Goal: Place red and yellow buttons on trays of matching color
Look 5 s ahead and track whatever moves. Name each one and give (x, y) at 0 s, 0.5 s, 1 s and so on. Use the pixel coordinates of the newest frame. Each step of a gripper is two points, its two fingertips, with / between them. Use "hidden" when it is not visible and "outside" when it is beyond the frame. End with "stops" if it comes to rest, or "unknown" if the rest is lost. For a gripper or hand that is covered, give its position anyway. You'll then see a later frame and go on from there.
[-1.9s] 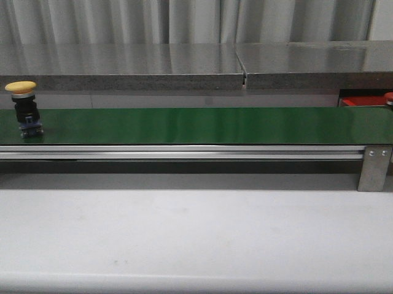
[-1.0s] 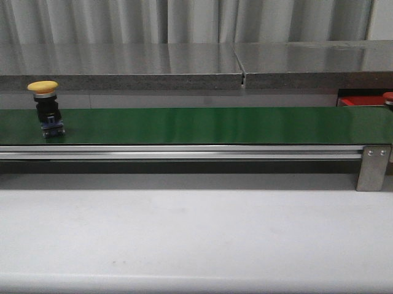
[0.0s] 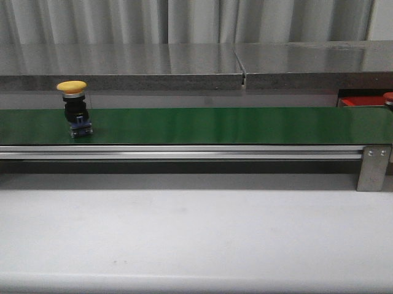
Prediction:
yellow push button: (76, 110) (89, 110) (104, 110) (118, 110) (132, 110) (147, 110) (161, 110) (171, 109) (178, 109) hidden hidden
red push button: hidden hidden hidden hidden (5, 114) (12, 110) (23, 109) (34, 109) (45, 109) (58, 109) (71, 109)
robot's right gripper: outside outside outside outside outside (213, 20)/(248, 24) (164, 84)/(198, 82) (156, 89)/(190, 87) (160, 95)/(180, 93) (166, 57)/(187, 57) (301, 18)/(323, 20)

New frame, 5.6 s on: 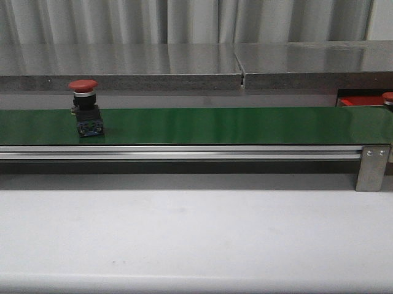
red push button: (87, 109) (102, 109) (117, 109) (132, 108) (145, 108) (158, 108) (172, 108) (187, 108) (201, 108) (216, 108) (230, 108)
robot's right gripper: outside outside outside outside outside outside outside outside (246, 14)/(278, 26) (214, 77)/(243, 83) (212, 82)/(241, 86)

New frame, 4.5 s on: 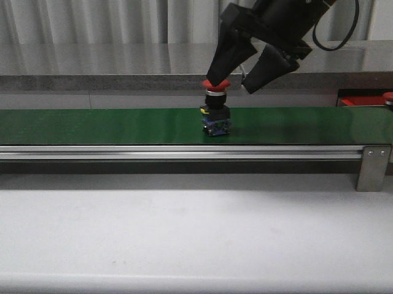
red push button: (216, 108) (230, 108) (237, 107) (287, 76) hidden hidden hidden hidden hidden hidden hidden
robot's right gripper: (214, 78)/(243, 84) (212, 82)/(241, 86) (218, 89)/(235, 91) (278, 49)/(296, 54) outside outside outside outside outside outside outside

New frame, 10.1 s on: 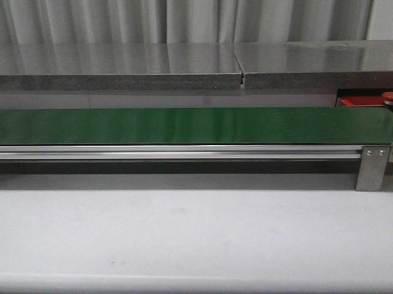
red push button: hidden hidden hidden hidden hidden hidden hidden hidden hidden (1, 115) (3, 106)

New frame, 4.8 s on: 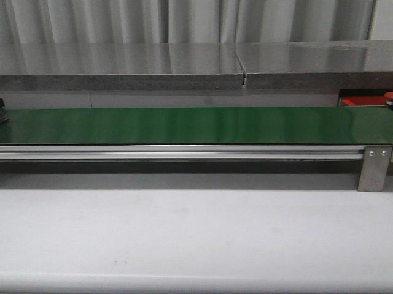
red push button: (2, 109) (4, 102) (12, 101) (24, 100) (37, 100) (52, 100) (64, 100) (75, 100) (86, 100) (99, 100) (107, 100)

